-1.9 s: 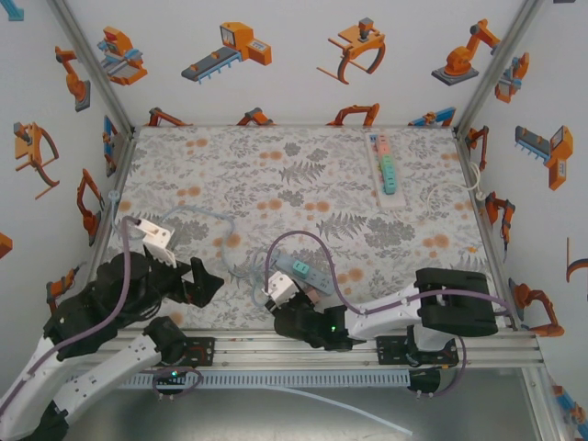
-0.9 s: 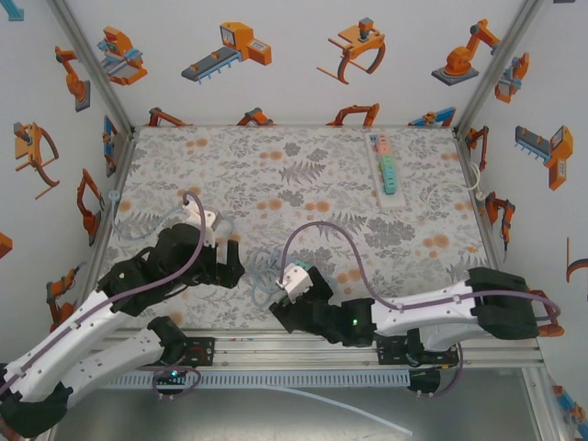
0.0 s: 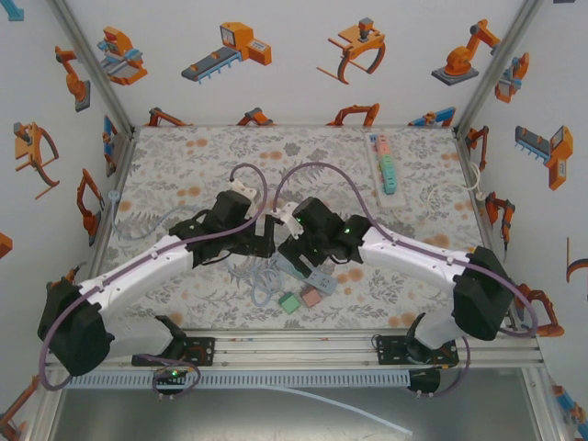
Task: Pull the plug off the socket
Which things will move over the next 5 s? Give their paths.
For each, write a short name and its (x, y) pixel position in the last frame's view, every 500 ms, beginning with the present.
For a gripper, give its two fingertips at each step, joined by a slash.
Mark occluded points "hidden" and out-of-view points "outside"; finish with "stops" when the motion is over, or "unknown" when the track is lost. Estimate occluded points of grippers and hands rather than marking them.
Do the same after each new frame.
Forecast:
robot's left gripper: (245, 227)/(275, 232) (248, 234)/(277, 236) (257, 243)/(281, 242) (265, 248)/(284, 248) (268, 250)/(284, 249) (270, 251)/(286, 250) (275, 249)/(291, 248) (280, 249)/(297, 249) (280, 251)/(299, 253) (281, 258)/(298, 260) (285, 259)/(300, 261)
robot's right gripper: (288, 254)/(304, 236) (287, 263)/(296, 251) (286, 264)/(291, 256) (284, 266)/(288, 257) (286, 267)/(291, 258) (286, 268)/(290, 259) (288, 265)/(293, 256) stops

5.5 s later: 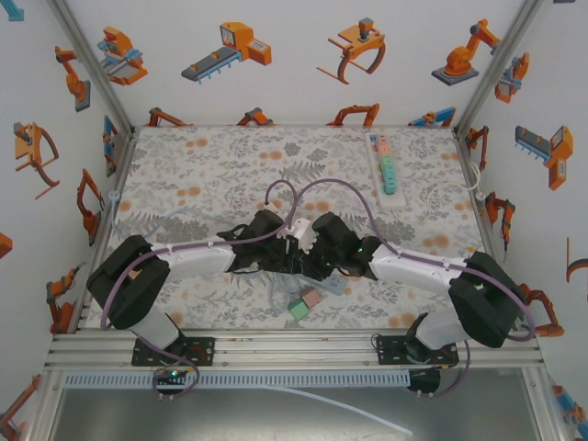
blue-grey power strip: (315, 277) (316, 275) (316, 270) (312, 268) stops
robot's left gripper: (286, 259)/(302, 261) (288, 258)/(303, 260) (291, 257)/(306, 259) (263, 272)/(283, 274) (249, 264)/(270, 261) (262, 257)/(280, 255) (273, 247)/(290, 246) (273, 251)/(289, 249) (277, 251)/(292, 249) stops
robot's right gripper: (295, 261)/(301, 254) (293, 267)/(297, 258) (296, 253)/(302, 245) (292, 256)/(297, 248) (288, 260)/(291, 251) (286, 260)/(290, 252) (286, 260)/(289, 251) (286, 259)/(290, 250) (287, 260)/(291, 251) (289, 260)/(293, 252) (287, 239)/(292, 232)

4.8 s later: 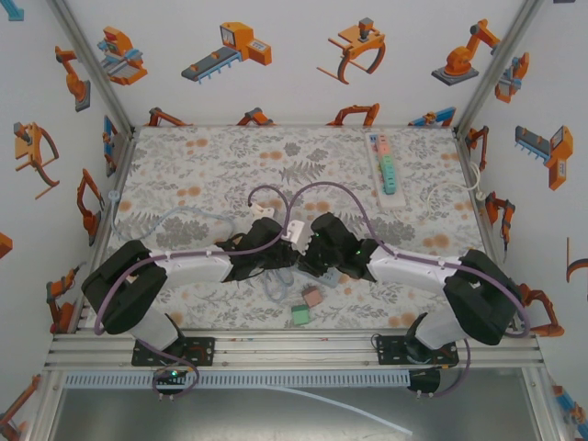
teal cube plug: hidden (302, 232) (319, 223) (339, 251) (340, 285) (338, 296) stops
robot's left gripper: (280, 249)/(294, 248) (280, 249)/(294, 248) (274, 257)/(291, 258) (253, 230)/(278, 236) (255, 241)/(272, 267) (264, 251)/(278, 279) (264, 251)/(278, 280) (261, 247)/(278, 274) (253, 249)/(275, 271) (248, 248)/(271, 269) (248, 249)/(271, 269)
robot's right gripper: (290, 258)/(294, 250) (287, 233)/(292, 225) (314, 207)/(322, 203) (348, 223)/(355, 224) (341, 271)/(347, 274) (337, 277)/(346, 281) (351, 260)/(364, 264) (365, 195)/(388, 194) (377, 155)/(407, 154) (372, 181)/(401, 179) (371, 182)/(392, 179)

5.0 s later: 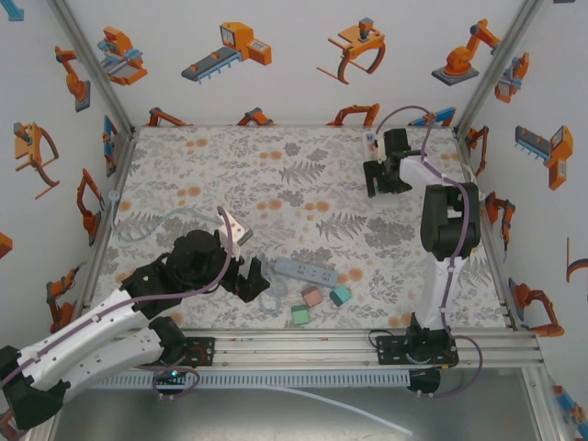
white power strip with coloured plugs: (381, 169) (356, 190) (330, 211) (305, 232) stops
robot's left gripper: (248, 249)/(271, 269) (243, 247)/(268, 267) (242, 250)/(267, 268) (239, 248)/(266, 265) (223, 218)/(254, 228) (223, 190)/(252, 194) (235, 205)/(256, 202) (248, 217)/(264, 214) (253, 218)/(265, 216) stops
robot's right gripper: (372, 181)/(392, 179) (335, 202)/(347, 192) (323, 237)/(325, 217) (324, 240)/(324, 214) (321, 223)/(328, 194) (331, 229)/(339, 207) (329, 236)/(333, 220) (325, 232)/(328, 219) (323, 229)/(325, 218) stops

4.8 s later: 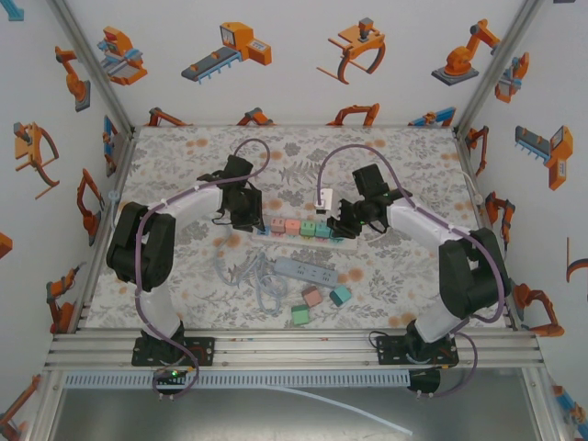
teal cube plug: (337, 231) (340, 224) (343, 217) (354, 236) (354, 260) (354, 266) stops
robot's left gripper: (254, 217)/(265, 216) (253, 216)/(265, 215) (249, 215)/(267, 214) (252, 191)/(273, 197) (281, 208)/(287, 225) (283, 212)/(288, 231) (282, 211)/(288, 231) (279, 209)/(287, 231) (265, 203)/(282, 223) (240, 199)/(268, 210) (226, 203)/(256, 205)
robot's right gripper: (323, 229)/(325, 220) (324, 225)/(325, 215) (332, 205)/(337, 197) (360, 215)/(367, 216) (363, 241)/(369, 244) (361, 246)/(370, 252) (367, 243)/(381, 251) (365, 213)/(380, 209) (338, 221)/(348, 202) (321, 230)/(325, 211) (311, 233)/(313, 222)

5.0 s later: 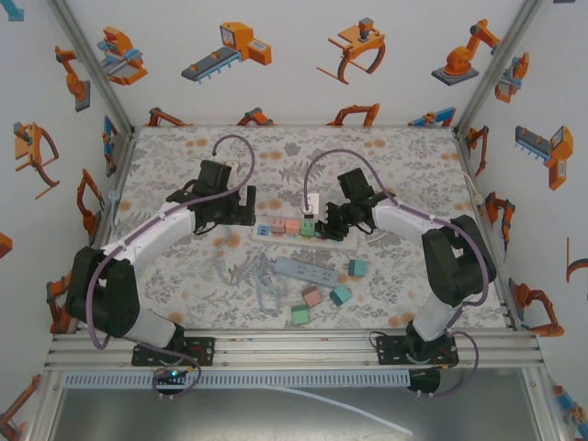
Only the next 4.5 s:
teal cube plug: (322, 229) (322, 229) (319, 227) (316, 226) (316, 210) (317, 195) (326, 192) (343, 216) (339, 241) (334, 262)
robot's left gripper: (226, 203)/(256, 205) (233, 215)/(258, 213) (244, 217)/(264, 215) (243, 215)/(259, 214) (249, 215)/(264, 215) (248, 215)/(265, 215) (243, 211)/(263, 213) (258, 199)/(277, 209) (278, 212)/(289, 232) (279, 215)/(290, 235)
robot's right gripper: (311, 233)/(313, 222) (311, 232)/(311, 222) (307, 231)/(308, 221) (305, 227)/(306, 218) (304, 213)/(307, 204) (302, 197)/(306, 188) (325, 171)/(333, 167) (345, 198)/(353, 201) (343, 236)/(349, 240) (334, 245)/(341, 249)

